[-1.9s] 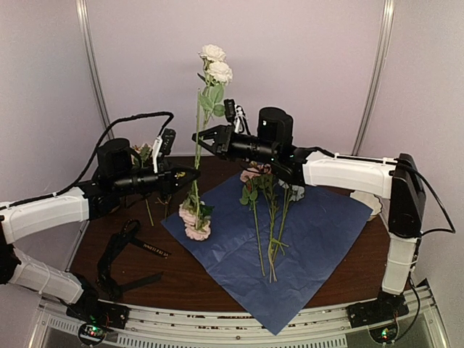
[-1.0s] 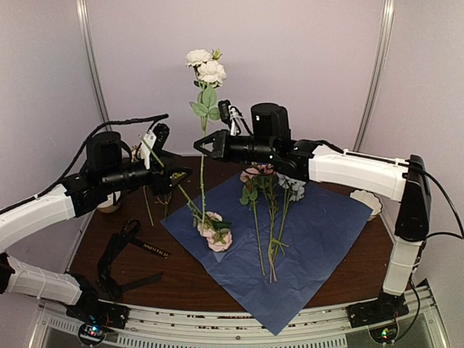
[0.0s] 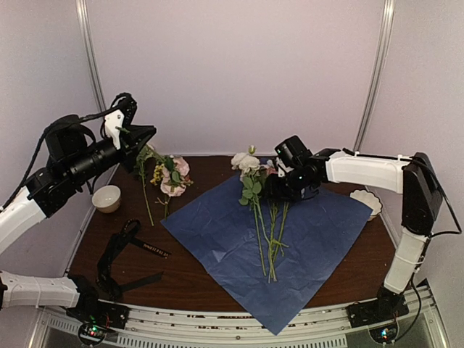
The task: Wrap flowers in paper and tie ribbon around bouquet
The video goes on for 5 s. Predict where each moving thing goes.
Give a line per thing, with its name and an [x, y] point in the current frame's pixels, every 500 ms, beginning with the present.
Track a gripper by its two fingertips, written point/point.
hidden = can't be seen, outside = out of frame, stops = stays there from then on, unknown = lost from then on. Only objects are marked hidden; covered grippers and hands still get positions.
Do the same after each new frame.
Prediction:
large pink rose stem: [160, 165] [199, 158] [233, 177] [267, 196] [276, 186] [276, 183] [271, 169] [257, 139] [262, 125] [267, 122] [270, 187]
robot's left gripper: [154, 129]/[155, 130] [185, 117]/[185, 118] [198, 116]/[199, 117] [155, 110]/[163, 131] [215, 173]/[218, 187] [219, 208]/[219, 219] [222, 214]/[222, 214] [222, 182]/[222, 183] [226, 174]/[226, 175] [222, 173]/[231, 187] [177, 169]/[192, 172]
robot's right gripper: [262, 196]/[275, 198] [218, 152]/[234, 136] [211, 160]/[213, 157] [264, 189]/[264, 188] [269, 180]/[268, 178] [263, 176]/[263, 175] [264, 179]/[262, 165] [253, 171]/[281, 134] [230, 134]/[248, 137] [245, 139]/[246, 139] [267, 188]/[268, 188]

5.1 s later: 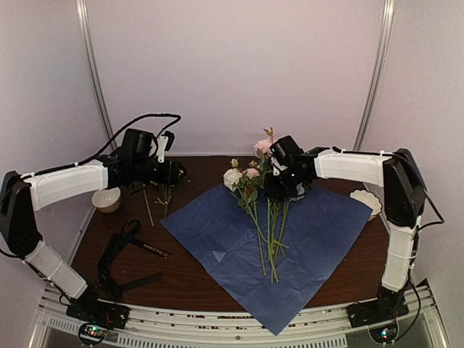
large pink rose stem: [270, 197] [273, 206] stops
pale peach rose stem: [145, 178] [145, 178] [145, 178] [147, 177] [142, 196] [147, 202] [148, 203] [147, 146] [183, 111] [228, 126] [255, 190]
robot's left gripper: [171, 170]/[186, 172] [145, 190]/[160, 189] [143, 200]/[156, 198] [149, 202]/[150, 202] [144, 223]/[144, 223] [135, 209]/[149, 203] [142, 205]/[151, 201] [132, 172]/[133, 172] [209, 116]/[209, 117] [219, 123]/[226, 123] [168, 174]/[186, 174]
robot's right gripper: [267, 194]/[268, 194] [270, 192]/[281, 192] [281, 188]/[293, 188] [283, 190]/[295, 189] [287, 181]/[299, 181] [287, 183]/[300, 182] [291, 181]/[304, 179] [290, 174]/[303, 172] [213, 156]/[223, 151] [228, 152]/[229, 152] [267, 205]/[273, 205]

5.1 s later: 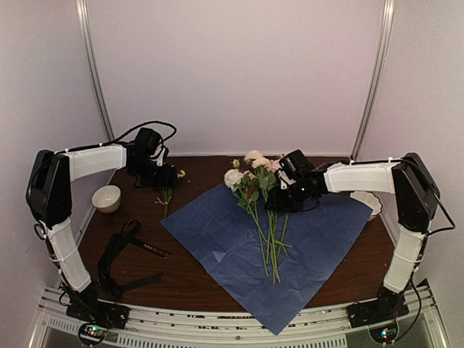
yellow flower bunch: [167, 186] [173, 162] [179, 138] [208, 129] [233, 139] [243, 169] [253, 200] stops
robot's left gripper: [160, 184]/[179, 184] [159, 200]/[169, 200] [164, 174]/[165, 174] [221, 155]/[222, 156] [229, 164]/[230, 165] [191, 180]/[211, 181] [169, 223]/[192, 226] [183, 222]/[183, 222] [166, 224]/[182, 224] [167, 217]/[186, 213] [178, 217]/[196, 214]
robot's right gripper: [266, 207]/[278, 208] [275, 192]/[288, 194] [270, 179]/[282, 180] [224, 150]/[231, 151] [222, 145]/[222, 145] [263, 178]/[264, 178] [286, 190]/[301, 193] [350, 217]/[365, 229] [343, 215]/[357, 228] [341, 216]/[354, 228] [337, 215]/[349, 226]

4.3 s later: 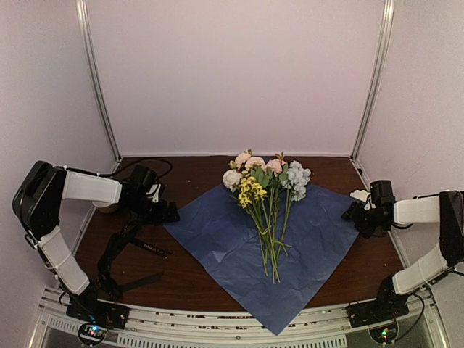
white rose stem: [248, 204] [248, 204] [248, 204] [240, 201] [225, 197] [218, 196] stops
large pink rose stem: [273, 208] [273, 208] [273, 208] [265, 204] [250, 199] [243, 196] stops
pale peach rose stem: [259, 202] [259, 202] [259, 202] [251, 198] [236, 194] [229, 191] stops
yellow flower bunch: [253, 202] [253, 202] [253, 202] [246, 198] [230, 194] [223, 192] stops
pale blue hydrangea stem: [291, 201] [291, 201] [291, 201] [283, 197] [267, 192] [260, 190] stops
small pink rose stem: [256, 212] [256, 212] [256, 212] [249, 209] [234, 204] [228, 202] stops
dusty pink and blue flower sprig: [271, 208] [271, 208] [271, 208] [264, 205] [249, 200] [243, 198] stops
blue wrapping paper: [268, 239] [268, 240] [268, 240] [259, 235] [246, 228] [241, 225] [241, 225] [241, 224] [241, 224] [240, 220] [240, 216]
robot's left gripper: [157, 222]/[179, 220] [177, 215]/[194, 211] [187, 225]/[190, 224] [178, 222]/[178, 222] [155, 215]/[168, 213] [181, 202]/[193, 214] [181, 216]/[193, 229] [182, 217]/[194, 230] [200, 218]/[212, 228] [198, 228]/[208, 238] [198, 219]/[209, 233]
robot's right gripper: [342, 215]/[355, 228] [338, 215]/[349, 227] [339, 216]/[347, 225] [333, 209]/[333, 210] [322, 191]/[331, 196] [291, 227]/[301, 223] [291, 309]/[280, 293] [269, 300]/[264, 294] [255, 284]/[255, 284] [244, 242]/[244, 241] [249, 232]/[249, 232]

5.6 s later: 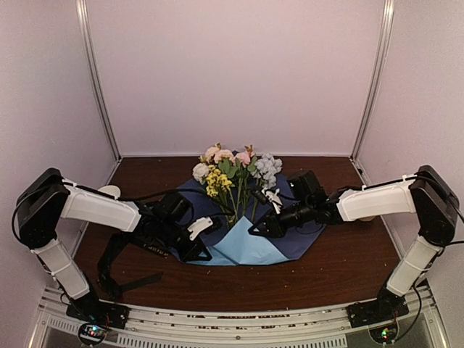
robot's left gripper: [210, 258]/[210, 258] [210, 259]/[210, 259] [208, 256]/[208, 257] [206, 257]/[207, 257] [206, 256]/[206, 256] [205, 256]/[206, 256] [205, 256]/[206, 256] [206, 256]/[206, 256] [207, 253]/[207, 253] [198, 255]/[203, 260] [200, 261]/[201, 261]
robot's right gripper: [250, 231]/[252, 228] [261, 240]/[262, 240] [283, 261]/[284, 261] [278, 251]/[283, 246] [263, 258]/[270, 245] [262, 247]/[270, 231] [264, 253]/[268, 238] [261, 256]/[262, 252] [268, 244]/[268, 244] stops

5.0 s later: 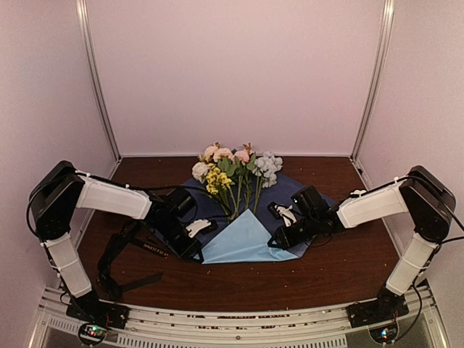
blue wrapping paper: [239, 212] [239, 212] [239, 212] [239, 212] [239, 212] [239, 212] [239, 212] [239, 212] [239, 212] [243, 211] [253, 211]
robot's left gripper: [200, 261]/[201, 261] [202, 261]/[202, 261] [202, 260]/[202, 260] [202, 260]/[202, 260] [201, 261]/[201, 261] [201, 261]/[201, 261] [201, 261]/[201, 261] [194, 249]/[201, 253] [158, 244]/[174, 241] [173, 237]/[175, 236] [195, 208]/[196, 208]
robot's right gripper: [270, 244]/[270, 244] [280, 232]/[287, 229] [224, 249]/[225, 248] [238, 257]/[238, 257] [281, 255]/[281, 255] [279, 250]/[279, 250] [223, 251]/[223, 251] stops

